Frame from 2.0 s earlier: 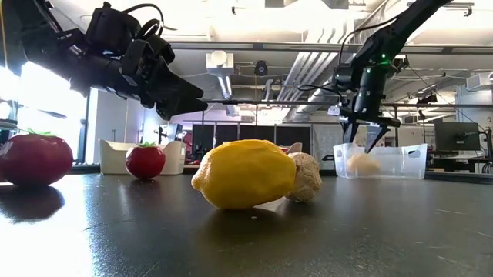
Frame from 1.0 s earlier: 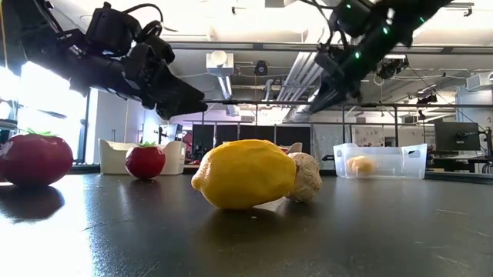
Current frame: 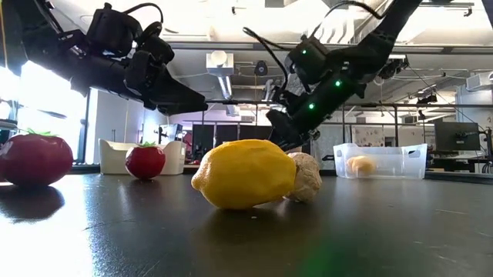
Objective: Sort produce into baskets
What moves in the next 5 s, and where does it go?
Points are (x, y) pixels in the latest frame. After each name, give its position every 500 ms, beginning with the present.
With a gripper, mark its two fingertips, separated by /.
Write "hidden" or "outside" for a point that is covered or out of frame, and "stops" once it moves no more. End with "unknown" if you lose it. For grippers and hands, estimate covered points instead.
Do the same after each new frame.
small garlic bulb: hidden hidden (259, 145) (246, 126) (233, 103) (225, 87) (221, 80) (220, 89) (202, 109) (167, 128) (150, 142)
left gripper: (208, 107)/(206, 98) (207, 108)/(206, 99) (207, 109)/(206, 101) (211, 103)/(210, 98) (215, 94)/(215, 88) (217, 87)/(219, 75) (218, 85)/(220, 70) (217, 92)/(217, 83) (201, 111)/(199, 105) (168, 129)/(164, 126) (152, 140)/(145, 139)
right gripper: (263, 152)/(277, 156) (267, 160)/(273, 162) (263, 147)/(266, 148) (247, 116)/(249, 118) (236, 93)/(238, 95) (231, 77)/(233, 80) (229, 70)/(231, 73) (235, 79)/(238, 86) (245, 90)/(248, 97) (252, 97)/(254, 102) (254, 102)/(256, 106)

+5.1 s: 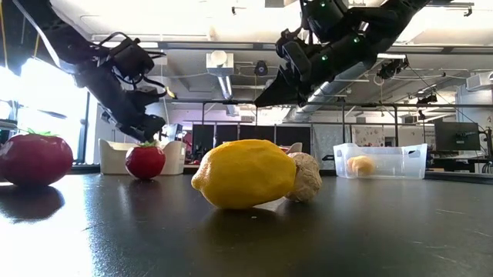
yellow lemon: (245, 174) (245, 174) (245, 174) (245, 174) (245, 174) (245, 174) (245, 174) (246, 162) (284, 96) (354, 123) (380, 148)
left gripper: (152, 142)/(144, 141) (169, 137)/(164, 135) (193, 115)/(191, 112) (198, 103)/(197, 100) (198, 101)/(197, 98) (198, 102)/(197, 99) (198, 104)/(196, 99) (197, 107)/(195, 101) (197, 107)/(195, 101) (197, 107)/(195, 101) (198, 102)/(197, 96)
right gripper: (254, 102)/(257, 107) (254, 102)/(256, 106) (252, 92)/(255, 98) (263, 64)/(266, 86) (250, 65)/(253, 94) (241, 108)/(245, 131) (235, 154)/(241, 172) (240, 147)/(245, 163) (285, 90)/(283, 97) (354, 121)/(351, 126) (383, 143)/(371, 146)

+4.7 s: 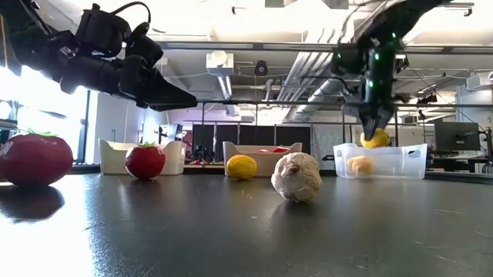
yellow lemon: (374, 138) (384, 156) (390, 162) (394, 165) stops
right gripper: (374, 136)/(367, 141) (390, 149)/(373, 151) (379, 143)/(361, 146) (356, 130)/(343, 133) (364, 116)/(359, 119) (422, 105)/(422, 110) (490, 99)/(491, 106) outside outside outside outside

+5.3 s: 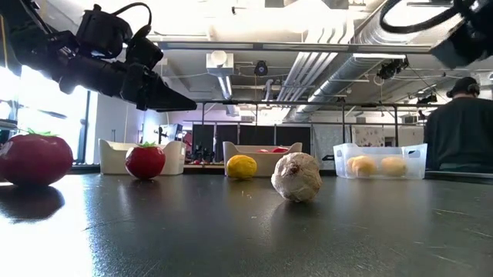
large white garlic bulb: hidden hidden hidden hidden hidden hidden (416, 140) (297, 126) (259, 102) (251, 87) (249, 81)
left gripper: (197, 108)/(196, 103) (197, 108)/(196, 103) (196, 109)/(196, 104) (196, 109)/(196, 105) (196, 109)/(195, 105) (196, 109)/(195, 105) (196, 109)/(195, 105) (194, 113)/(194, 110) (213, 82)/(212, 76) (232, 75)/(231, 62) (235, 73)/(240, 61)
right gripper: outside outside outside outside outside outside (413, 141)/(411, 152) (286, 121)/(283, 126) (248, 98)/(246, 102) (242, 84)/(239, 87) (240, 77)/(237, 79)

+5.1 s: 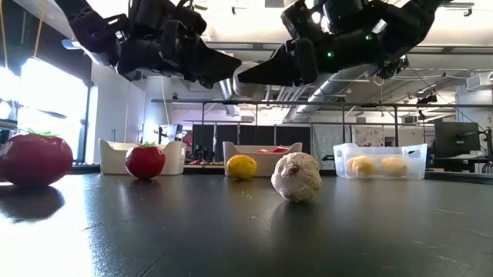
large white garlic bulb: (249, 80) (249, 83) (248, 87) (241, 87) (224, 96) (191, 118) (158, 139) (155, 145) hidden hidden hidden
left gripper: (235, 72)/(242, 62) (236, 72)/(243, 66) (239, 75)/(242, 71) (234, 76)/(236, 72) (220, 86)/(220, 82) (191, 108)/(190, 105) (163, 130)/(159, 129) (163, 136)/(160, 137) (167, 124)/(164, 121) (161, 96)/(161, 86) (90, 86)/(112, 62)
right gripper: (240, 75)/(237, 78) (241, 80)/(239, 83) (245, 92)/(243, 95) (248, 101)/(248, 104) (249, 106)/(251, 110) (249, 106)/(251, 110) (249, 106)/(251, 110) (249, 107)/(251, 111) (250, 110)/(252, 114) stops

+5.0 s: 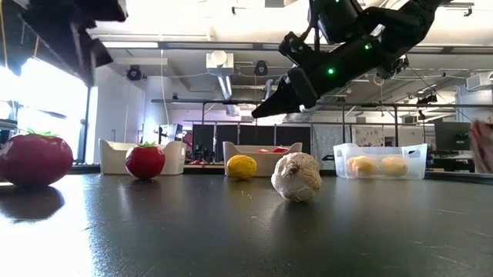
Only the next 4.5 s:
red tomato: (35, 159) (35, 159) (37, 159) (41, 160) (45, 160) (55, 158) (108, 147) (187, 129) (228, 109) (239, 138)
left gripper: (90, 86)/(112, 62) (25, 118)/(55, 129) (29, 139)/(59, 139) (34, 143)/(64, 143) (47, 142)/(70, 143) (74, 141)/(82, 141) (122, 130)/(125, 128) (186, 109)/(189, 108) (224, 96)/(227, 94) (237, 127)/(240, 125)

